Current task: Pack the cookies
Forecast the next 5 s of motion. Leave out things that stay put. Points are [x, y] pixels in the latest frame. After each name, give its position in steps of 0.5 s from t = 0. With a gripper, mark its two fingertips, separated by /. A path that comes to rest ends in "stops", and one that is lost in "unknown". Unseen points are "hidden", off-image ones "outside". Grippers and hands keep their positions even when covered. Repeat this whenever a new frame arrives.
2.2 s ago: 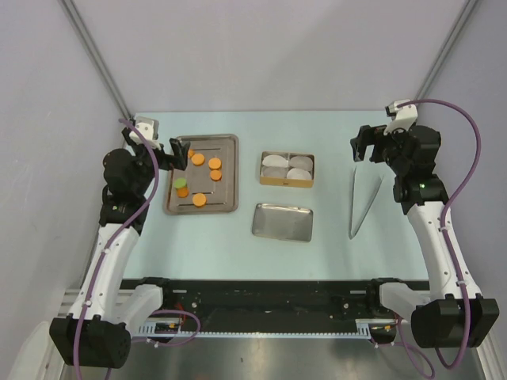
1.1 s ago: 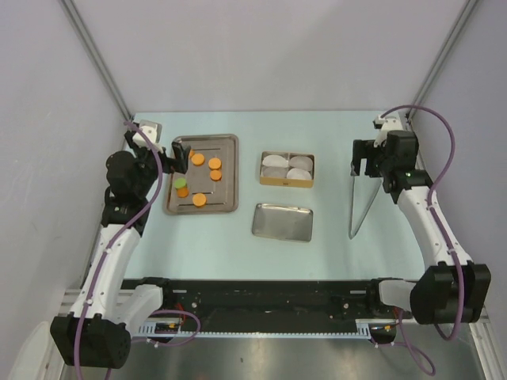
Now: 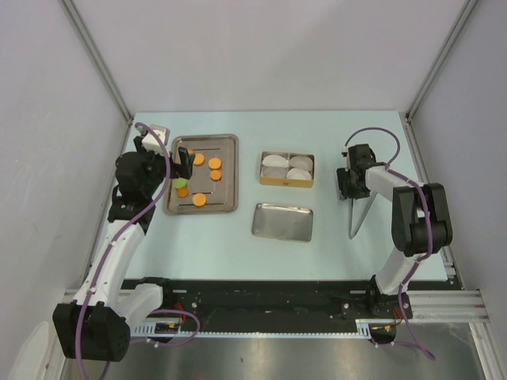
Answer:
metal tongs: [361, 199] [356, 189] [344, 170] [326, 142] [307, 124] [298, 121] [293, 120] [290, 121] [284, 123] stops
robot's left gripper: [166, 147]/[193, 154] [168, 151]/[195, 158] [181, 157]/[206, 165] [186, 155]/[211, 165] [231, 142]/[255, 158] [267, 155]/[281, 171] [274, 153]/[279, 166] [280, 147]/[280, 160] [286, 148]/[284, 159] [292, 149]/[287, 160] [294, 152]/[289, 161]
robot's right gripper: [343, 198]/[355, 197] [345, 190]/[345, 190] [336, 173]/[336, 173] [315, 139]/[315, 139] [298, 117]/[298, 117] [281, 123]/[281, 123] [288, 110]/[288, 110] [281, 116]/[281, 116] [276, 119]/[276, 119] [272, 120]/[272, 120] [271, 120]/[271, 120]

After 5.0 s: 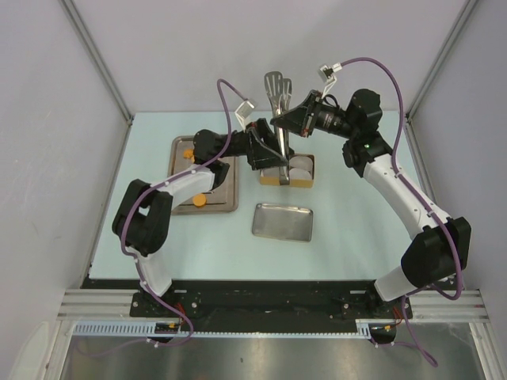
metal tongs: [280, 124] [280, 125] [279, 125] [278, 125] [277, 125] [273, 125] [253, 125] [229, 132] [209, 146] [194, 163] [193, 178]
robot's left gripper: [294, 152]/[289, 161] [294, 153]/[292, 158] [294, 153]/[293, 156] [289, 152]/[289, 154] [284, 152]/[284, 154] [271, 150]/[272, 153] [244, 144]/[248, 146] [209, 142]/[219, 148] [192, 159]/[204, 166] [178, 178]/[190, 183] [178, 189]/[189, 193]
robot's right gripper: [271, 120]/[271, 120] [270, 122]/[270, 122] [271, 121]/[271, 121] [272, 121]/[272, 121] [275, 122]/[275, 122] [278, 127]/[284, 123] [294, 131]/[302, 125] [301, 142]/[310, 136] [305, 146]/[315, 141] [312, 159]/[322, 153] [314, 162]/[323, 157]

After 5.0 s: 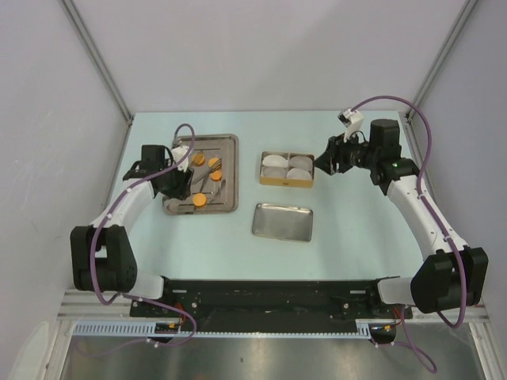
metal tongs: [193, 178] [193, 175] [195, 174] [195, 174] [195, 174] [196, 174] [196, 175] [197, 173] [211, 167] [230, 163] [240, 165]
orange round cookie: [215, 163] [215, 163] [215, 163] [215, 163] [215, 163] [215, 163] [214, 163] [215, 160] [232, 154] [254, 150] [264, 154]
robot's left gripper: [178, 189]/[189, 194] [180, 185]/[191, 189] [182, 185]/[193, 189] [182, 186]/[193, 190] [183, 185]/[193, 189] [185, 186]/[195, 190] [185, 186]/[192, 190] [187, 187]/[193, 190] [194, 183]/[200, 186] [225, 168]/[230, 173] [237, 177]/[242, 182]

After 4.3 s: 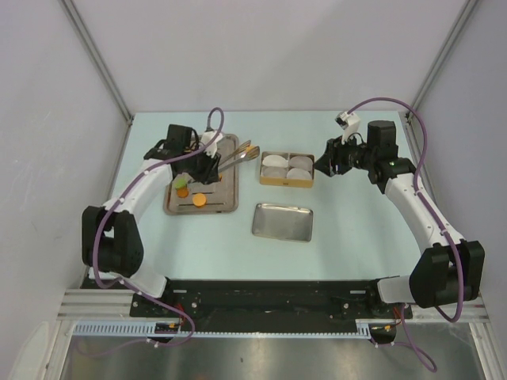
metal tongs: [226, 161] [236, 164] [246, 166] [251, 169] [249, 172] [249, 173] [249, 173] [248, 173] [245, 166] [210, 169] [199, 182]
orange round cookie: [250, 148] [259, 152] [269, 156] [275, 161] [273, 165] [273, 166] [273, 168] [273, 172] stops
robot's left gripper: [213, 175]/[218, 179] [235, 174]/[240, 179] [237, 177]/[242, 182] [236, 179]/[241, 184] [235, 183]/[240, 188] [235, 184]/[239, 189] [234, 183]/[240, 190] [233, 183]/[240, 190] [231, 175]/[238, 182] [194, 181]/[203, 187] [186, 195]/[195, 201]

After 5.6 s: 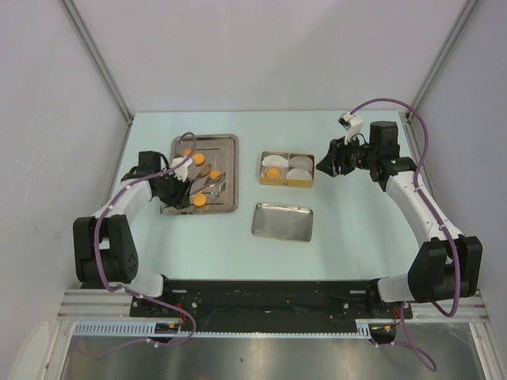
metal tongs: [193, 189] [194, 189] [193, 189] [193, 180] [214, 161] [241, 157] [246, 158] [248, 159] [247, 161] stops
orange round cookie: [215, 175] [215, 175] [215, 174] [215, 163] [242, 145] [268, 146] [271, 150] [272, 150] [271, 152] stops
robot's left gripper: [180, 200]/[189, 205] [180, 202]/[188, 206] [181, 202]/[187, 205] [182, 193]/[187, 196] [202, 174]/[207, 178] [230, 169]/[235, 173] [236, 170]/[240, 174] [236, 170]/[240, 174] [235, 173]/[240, 177] stops

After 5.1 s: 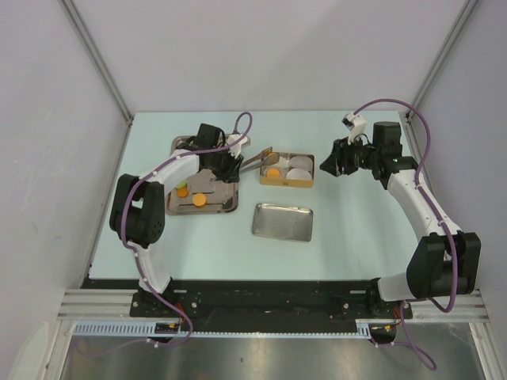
metal tongs: [246, 165] [241, 161] [234, 158] [226, 155] [197, 170] [167, 184] [158, 193] [158, 197] [158, 200] [158, 200] [159, 192]
green round cookie: [180, 183] [180, 183] [180, 183] [180, 183] [180, 183] [180, 183] [180, 183] [179, 183] [179, 183] [178, 182] [180, 172]
robot's left gripper: [234, 176]/[239, 180] [234, 175]/[240, 180] [233, 173]/[239, 179] [215, 167]/[222, 173] [165, 173]/[174, 176] [151, 194]/[160, 196] [148, 211]/[158, 213] [148, 213]/[158, 216] [148, 214]/[157, 216] [150, 215]/[157, 216] [151, 206]/[157, 207]

